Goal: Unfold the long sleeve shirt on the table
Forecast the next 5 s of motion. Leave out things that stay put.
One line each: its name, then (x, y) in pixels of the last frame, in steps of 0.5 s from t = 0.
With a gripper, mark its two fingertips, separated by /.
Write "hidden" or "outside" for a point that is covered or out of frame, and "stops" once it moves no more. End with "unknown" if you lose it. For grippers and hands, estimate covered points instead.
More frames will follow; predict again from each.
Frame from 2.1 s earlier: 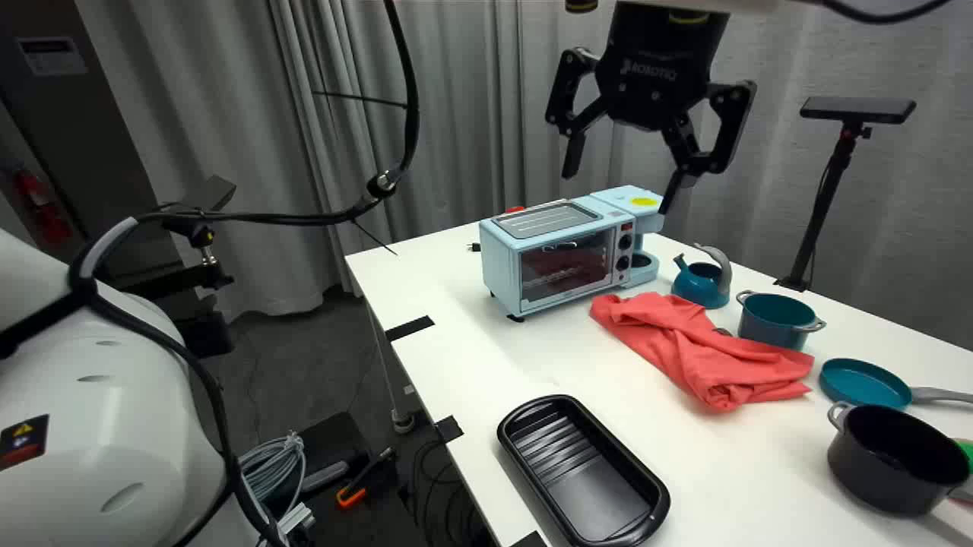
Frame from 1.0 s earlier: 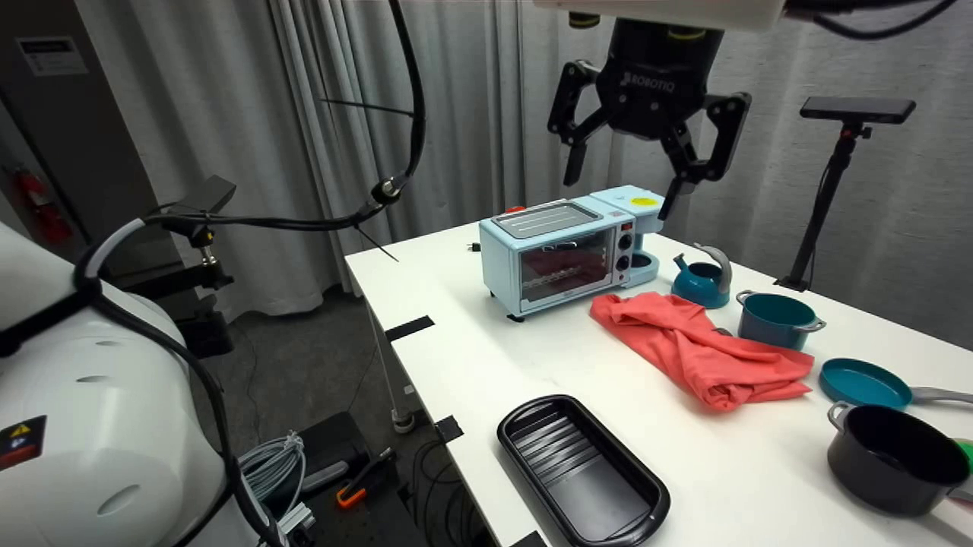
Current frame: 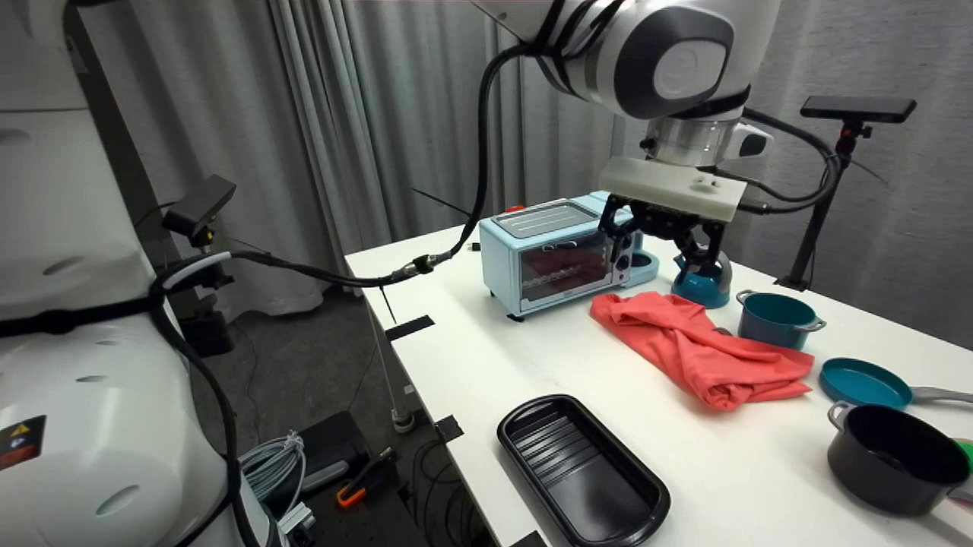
gripper: (680, 284)/(619, 264) (674, 273)/(618, 256) (678, 272)/(622, 256) (677, 305)/(627, 288) (661, 324)/(618, 306) (657, 320)/(618, 301) (659, 314)/(624, 293) (659, 318)/(635, 300) (652, 310)/(646, 306) (643, 285)/(642, 285) (620, 274)/(619, 273)

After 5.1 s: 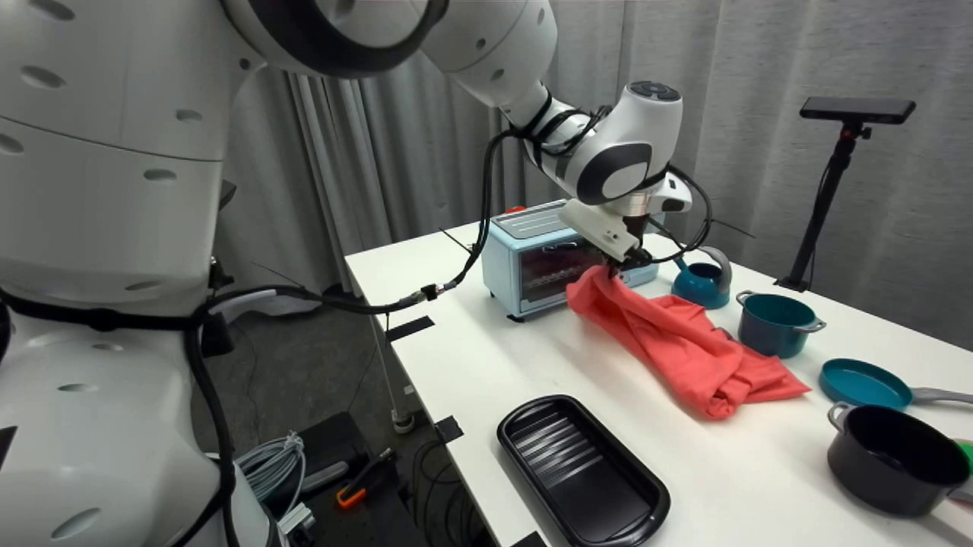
red long sleeve shirt: (686, 345) (672, 358) (655, 368) stops
gripper: (614, 275)/(613, 274) (568, 310)/(567, 310) (544, 354)/(536, 345) (590, 345)/(559, 321) (642, 336)/(598, 314) (666, 352)/(618, 335) (692, 347)/(642, 338) (687, 340)/(642, 333) (670, 338)/(647, 335) (663, 321)/(663, 321) (669, 326)/(658, 325)

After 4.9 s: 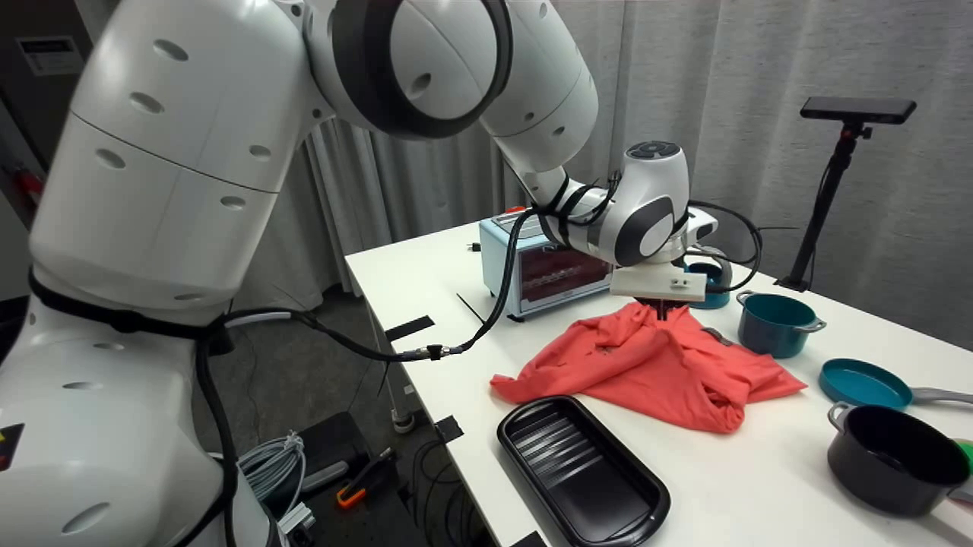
red long sleeve shirt: (655, 368) (655, 368) (655, 368) (655, 368) (655, 369) (655, 369) (652, 374) (646, 392) (642, 406) stops
gripper: (664, 317)/(661, 317) (680, 339)/(648, 335) (684, 335)/(637, 329) (689, 332)/(661, 329) (670, 343)/(668, 343) (669, 334)/(668, 334) (668, 339)/(666, 339) (626, 388)/(623, 387) (635, 439)/(598, 423) (671, 414)/(602, 388) (683, 364)/(625, 345)

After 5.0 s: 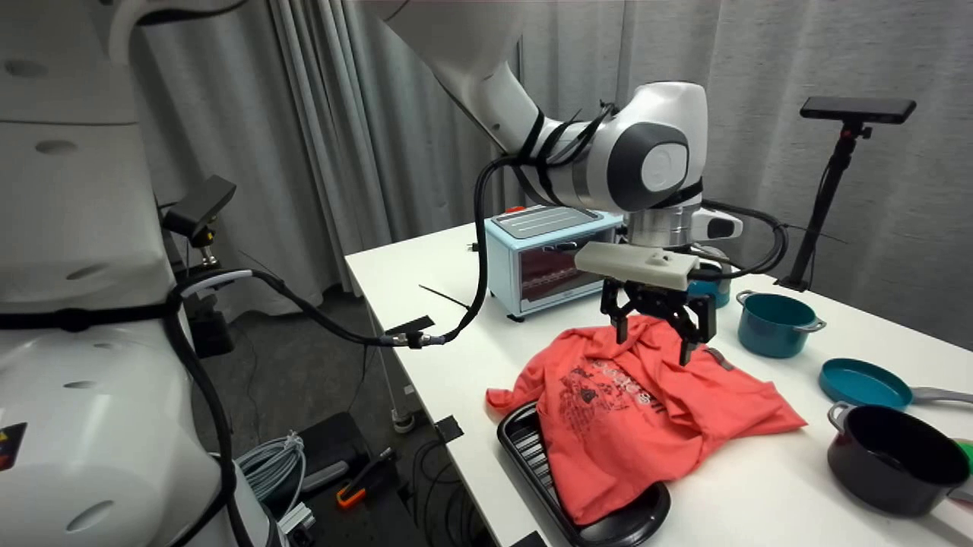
gripper: (683, 364)/(625, 345) (668, 353)/(620, 334) (647, 356)/(605, 338) (642, 352)/(601, 335) (628, 346)/(607, 338) (639, 344)/(601, 330) (637, 341)/(599, 327) (626, 334)/(611, 329) (623, 328)/(610, 324) (617, 325)/(615, 324) (659, 267)/(657, 267)

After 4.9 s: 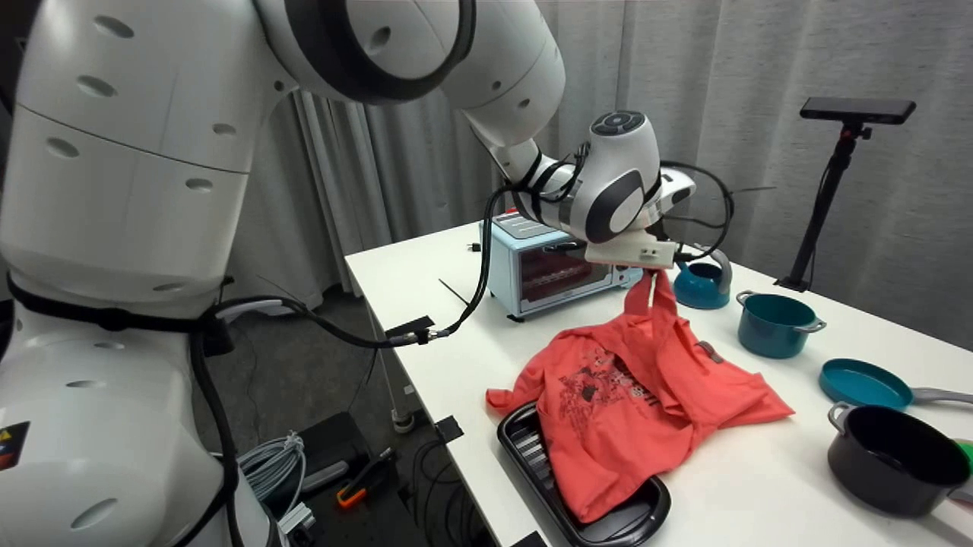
red long sleeve shirt: (637, 397) (653, 403) (669, 409) (681, 413) stops
gripper: (648, 275)/(646, 275) (762, 259)/(760, 259) (868, 305)/(857, 305) (860, 330)/(798, 325) (821, 313)/(747, 304) (768, 341)/(709, 323) (741, 381)/(687, 356) (730, 404)/(680, 375) (707, 403)/(668, 378) (691, 390)/(678, 383) (669, 353)/(666, 352)

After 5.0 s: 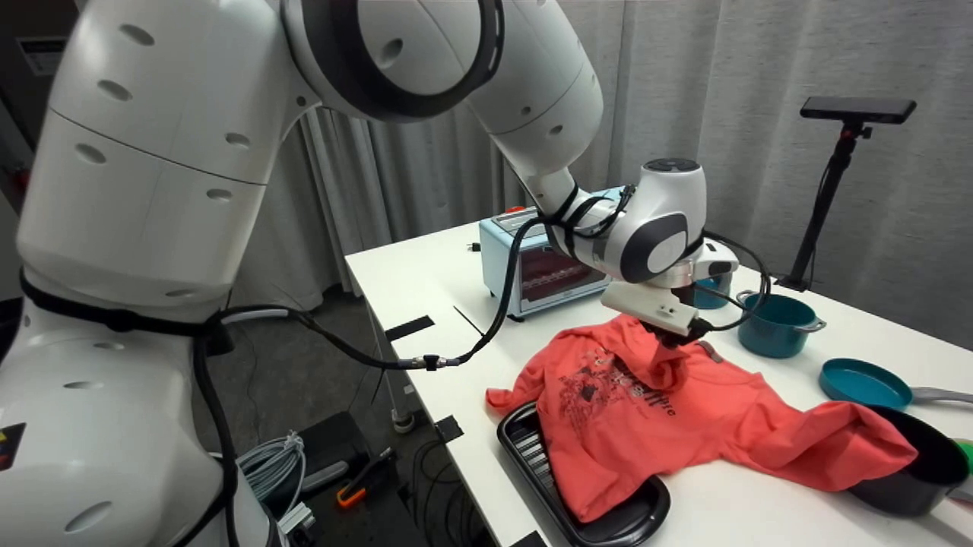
gripper: (669, 353)/(666, 352) (611, 305)/(609, 305) (546, 272)/(543, 271) (524, 271)/(521, 270) (494, 273)/(492, 272) (507, 278)/(487, 263) (530, 275)/(492, 250) (580, 242)/(533, 227) (624, 199)/(569, 194) (665, 189)/(602, 190) (666, 186)/(599, 190)

